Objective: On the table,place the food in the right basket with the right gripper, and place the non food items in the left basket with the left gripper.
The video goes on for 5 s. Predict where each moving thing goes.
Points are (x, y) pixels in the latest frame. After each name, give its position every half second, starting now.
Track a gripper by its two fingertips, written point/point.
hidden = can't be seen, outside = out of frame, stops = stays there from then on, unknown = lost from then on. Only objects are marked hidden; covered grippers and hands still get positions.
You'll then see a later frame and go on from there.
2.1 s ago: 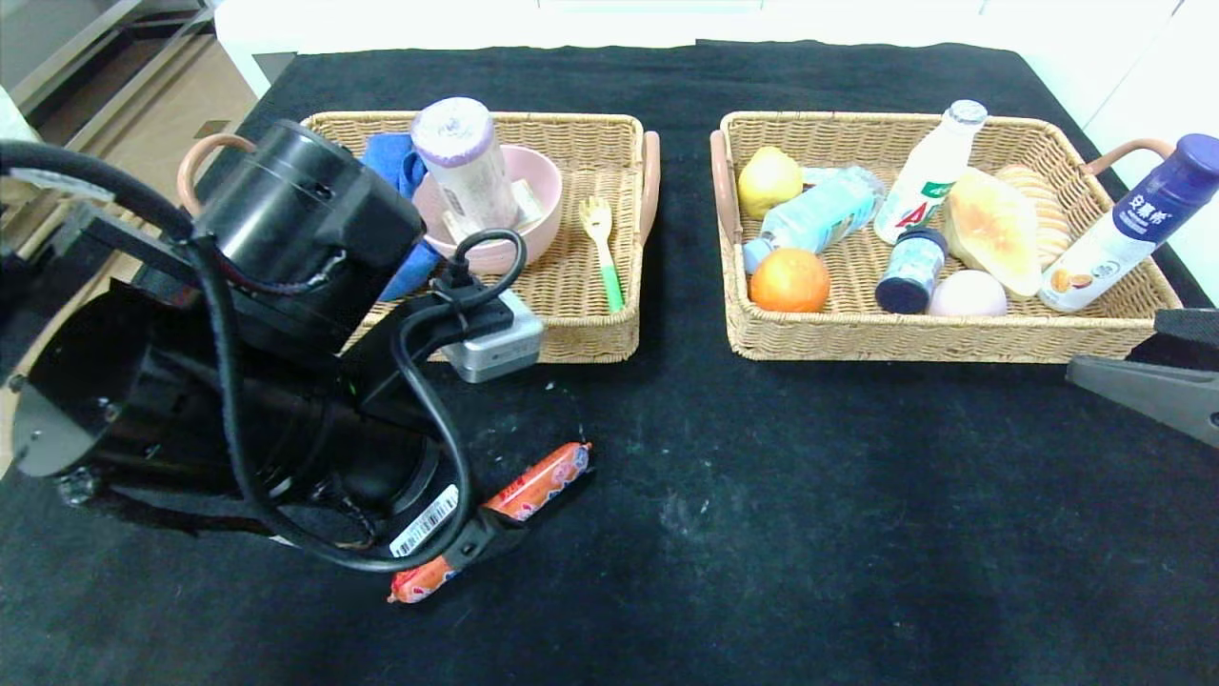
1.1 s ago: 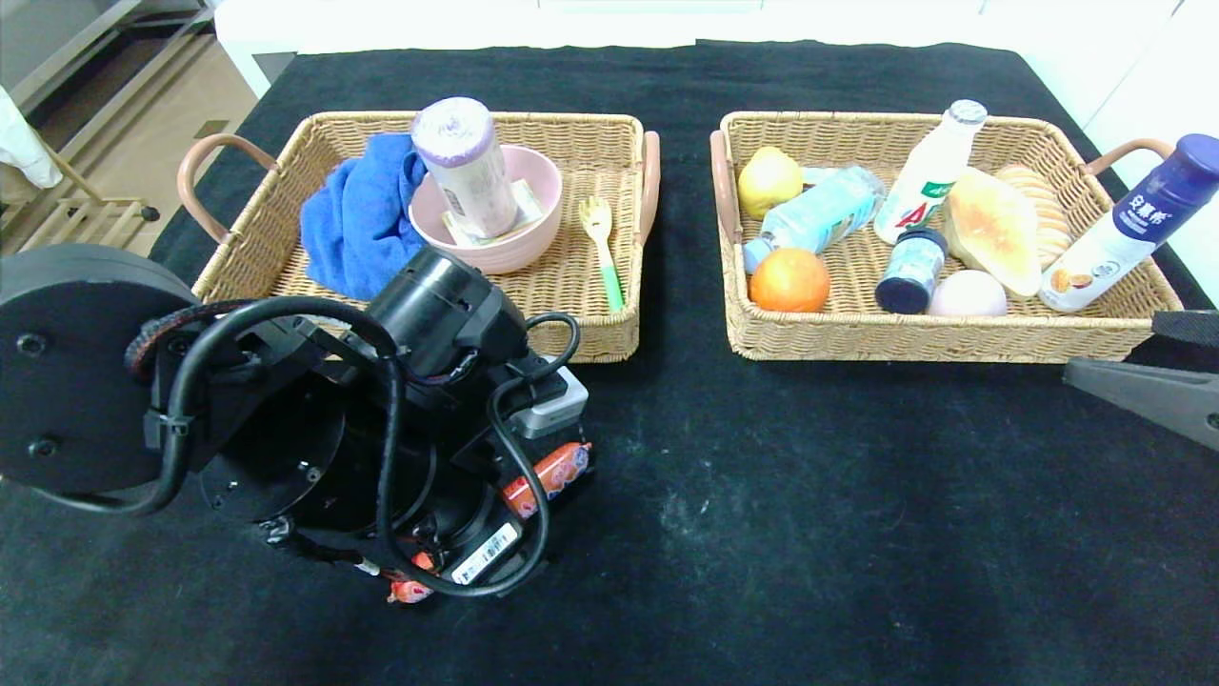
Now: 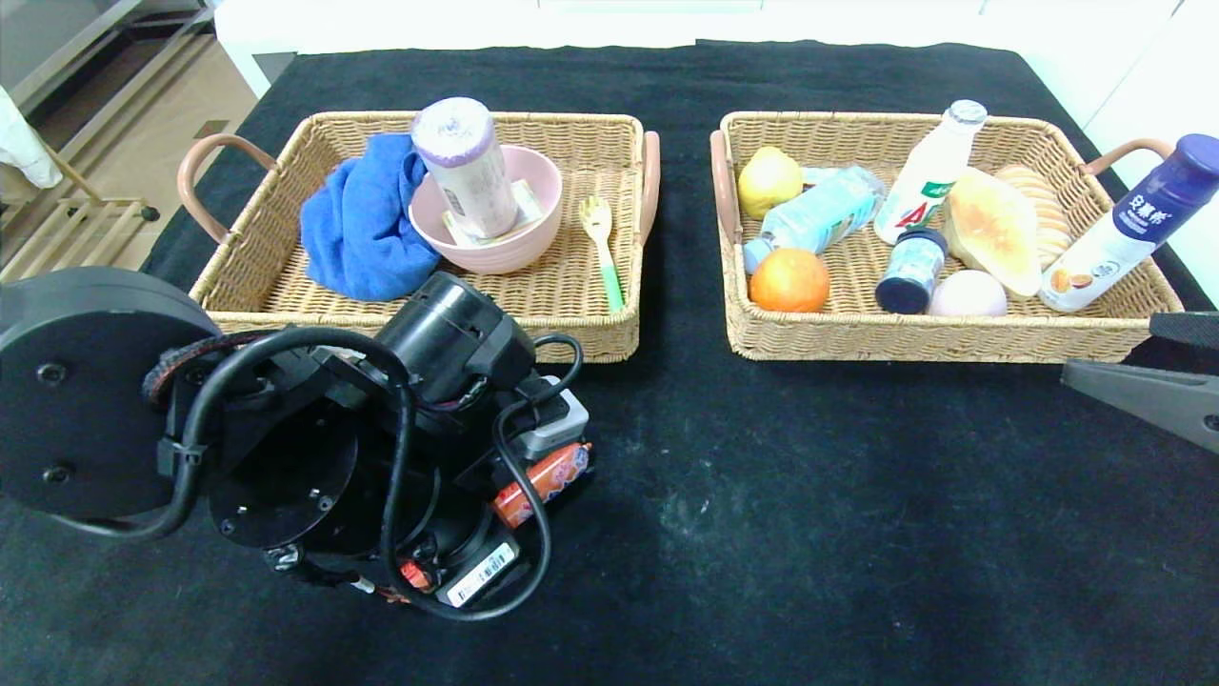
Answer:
orange wrapped sausage: (491, 522) (491, 526) (491, 526) (493, 522) (566, 454) (640, 379) (684, 292) (720, 205) (768, 118) (795, 111) (808, 118)
left gripper: (511, 541)/(480, 513) (507, 541)/(482, 516) (507, 541)/(482, 516) (508, 538)/(484, 513) (584, 468)/(555, 447) (660, 392)/(627, 375) (705, 314)/(671, 300) (744, 238)/(707, 225) (794, 160)/(758, 149) (821, 157)/(785, 145) (829, 164)/(794, 152)
right gripper: (1061, 373)/(1149, 324) (1059, 374)/(1147, 324) (1059, 375)/(1147, 326) (1057, 375)/(1145, 326) (1060, 373)/(1149, 324) (1063, 371)/(1153, 322) (1067, 367)/(1157, 319) (1073, 365)/(1162, 316) (1078, 366)/(1168, 314) (1084, 381)/(1172, 318) (1090, 381)/(1175, 318)

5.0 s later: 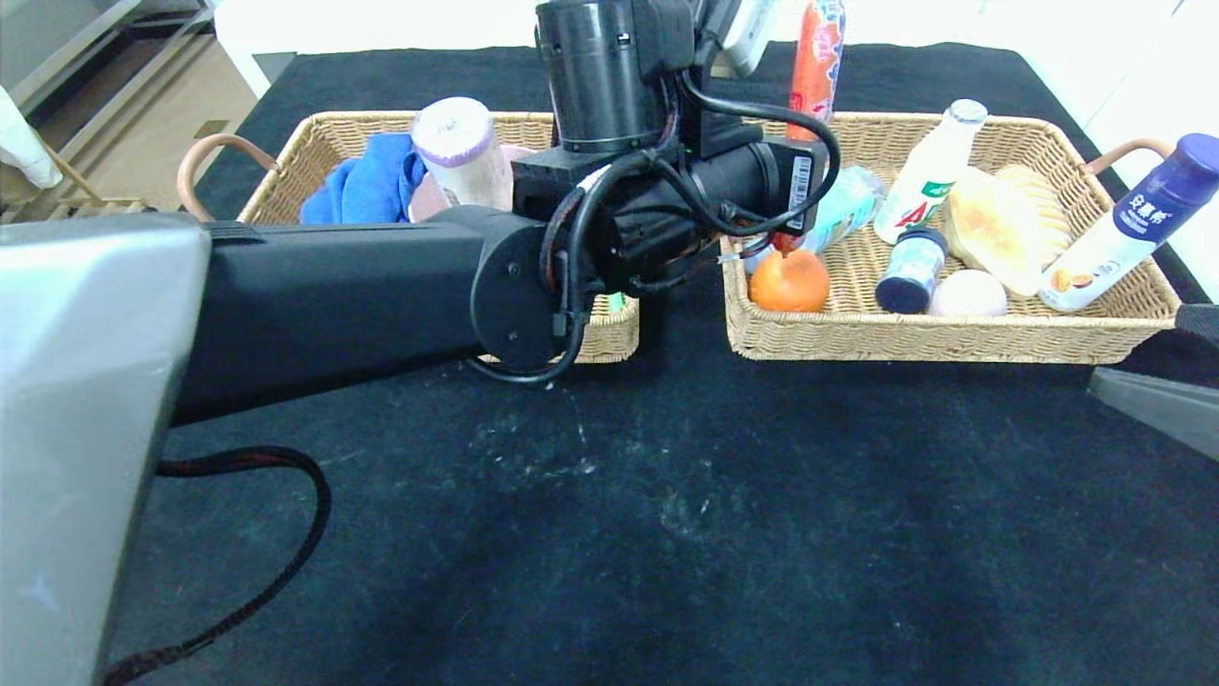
orange wrapped sausage: (808, 118) hidden hidden hidden hidden hidden (773, 202) stops
left gripper: (829, 164)/(794, 152) (837, 169)/(780, 147) (846, 175)/(766, 142) (843, 184)/(743, 142) (794, 209)/(689, 165) (745, 235)/(634, 189) (649, 291)/(537, 236) (427, 434)/(323, 349) (240, 553)/(147, 444) outside outside
right gripper: (1090, 381)/(1175, 318) (1086, 382)/(1173, 318) (1083, 382)/(1171, 318) (1078, 383)/(1168, 319) (1070, 382)/(1160, 321) (1061, 382)/(1152, 324) (1055, 381)/(1147, 326) outside outside outside outside

